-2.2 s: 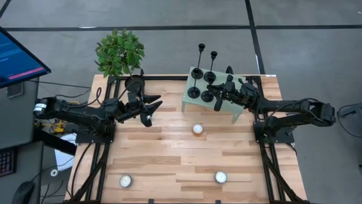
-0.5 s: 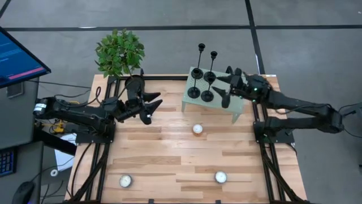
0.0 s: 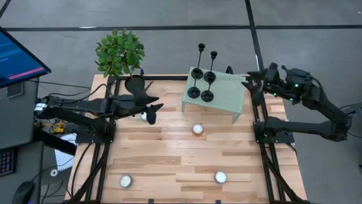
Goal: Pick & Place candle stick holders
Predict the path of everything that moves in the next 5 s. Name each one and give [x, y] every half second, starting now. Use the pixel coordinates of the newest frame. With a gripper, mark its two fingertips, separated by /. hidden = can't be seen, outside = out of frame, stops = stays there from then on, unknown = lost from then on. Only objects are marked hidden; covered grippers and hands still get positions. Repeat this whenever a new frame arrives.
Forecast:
left gripper: [164, 104]/[159, 98] [154, 117]/[150, 108] [147, 118]/[145, 109] [145, 119]/[145, 109] [144, 119]/[144, 110] [144, 120]/[144, 110] [143, 119]/[144, 111] [144, 119]/[145, 110] [145, 118]/[146, 110] [146, 117]/[146, 109] [148, 116]/[148, 108]
right gripper: [241, 82]/[247, 73] [248, 85]/[252, 76] [248, 87]/[252, 78] stops

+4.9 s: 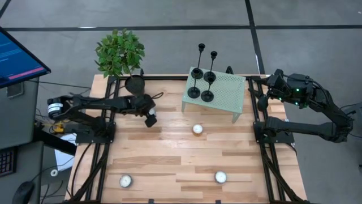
white candle in silver tin: [150, 113] [153, 112] [156, 111] [158, 112] [158, 112] [157, 112] [156, 113] [154, 115] [152, 117] [149, 118] [148, 117]
left gripper: [147, 116]/[147, 108] [150, 115]/[149, 107] [153, 114]/[152, 106] [160, 111]/[155, 104] [158, 116]/[156, 106] [158, 117]/[156, 107] [159, 118]/[157, 109] [161, 121]/[159, 112] [163, 124]/[161, 114] [155, 124]/[152, 114] [148, 122]/[147, 112]

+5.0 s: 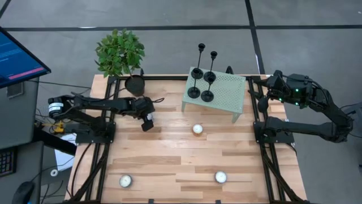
white candle in silver tin: [148, 117] [144, 119] [139, 121] [131, 126] stops
left gripper: [148, 122]/[147, 112] [146, 122]/[144, 113] [142, 123]/[140, 114] [136, 125]/[132, 116] [135, 125]/[130, 117] [134, 125]/[128, 119] [135, 125]/[127, 119] [133, 127]/[125, 121] [133, 129]/[125, 123] [134, 130]/[126, 123] [134, 130]/[128, 123]

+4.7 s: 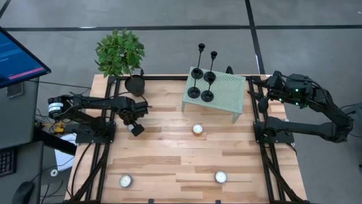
white candle in silver tin: [132, 127] [132, 127] [132, 127] [133, 127] [135, 126] [138, 124] [140, 125] [144, 125] [157, 121] [170, 126] [183, 140]
left gripper: [135, 130]/[127, 123] [134, 131]/[129, 122] [134, 131]/[130, 122] [134, 131]/[130, 122] [135, 130]/[133, 121] [138, 129]/[137, 120] [139, 129]/[139, 120] [143, 129]/[144, 120] [156, 125]/[157, 116] [169, 131]/[171, 121] [182, 144]/[185, 135]
right gripper: [247, 91]/[252, 82] [247, 91]/[252, 82] [247, 91]/[252, 82] [247, 91]/[252, 82] [247, 89]/[252, 80] [246, 89]/[251, 79] [224, 99]/[226, 89] [221, 102]/[222, 92] [233, 100]/[235, 91] [230, 114]/[231, 105] [233, 122]/[233, 112]

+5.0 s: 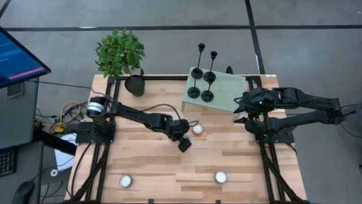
white candle in silver tin: [183, 140] [185, 144] [186, 146] stops
white candle in amber holder: [197, 130] [197, 130] [197, 130] [197, 130] [197, 130] [197, 130] [197, 130] [208, 129] [224, 114] [229, 91] [227, 82]
left gripper: [182, 144]/[185, 135] [184, 149]/[187, 139] [182, 147]/[183, 137] [177, 141]/[174, 130] [172, 135]/[166, 124] stops
right gripper: [233, 122]/[233, 112] [223, 132]/[224, 122] [214, 136]/[215, 126] [206, 135]/[206, 125] [197, 135]/[197, 125] [198, 135]/[197, 125] [198, 135]/[197, 126] [208, 134]/[208, 124] [224, 118]/[225, 109] [228, 96]/[231, 87] [225, 86]/[229, 78]

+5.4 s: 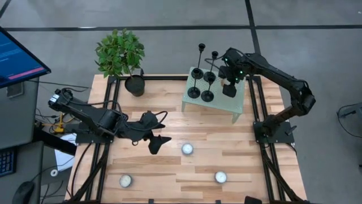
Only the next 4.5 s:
white candle in amber holder: [226, 82] [239, 72] [239, 72] [236, 76] [232, 79] [232, 81] [233, 81] [233, 80] [233, 80] [228, 79]
right gripper: [223, 86]/[228, 78] [236, 75]/[242, 69] [236, 76]/[243, 69] [232, 79]/[240, 73] [229, 83]/[236, 76] [229, 84]/[237, 77] [233, 80]/[242, 71] [237, 81]/[245, 72] [236, 85]/[243, 75] [231, 85]/[237, 75]

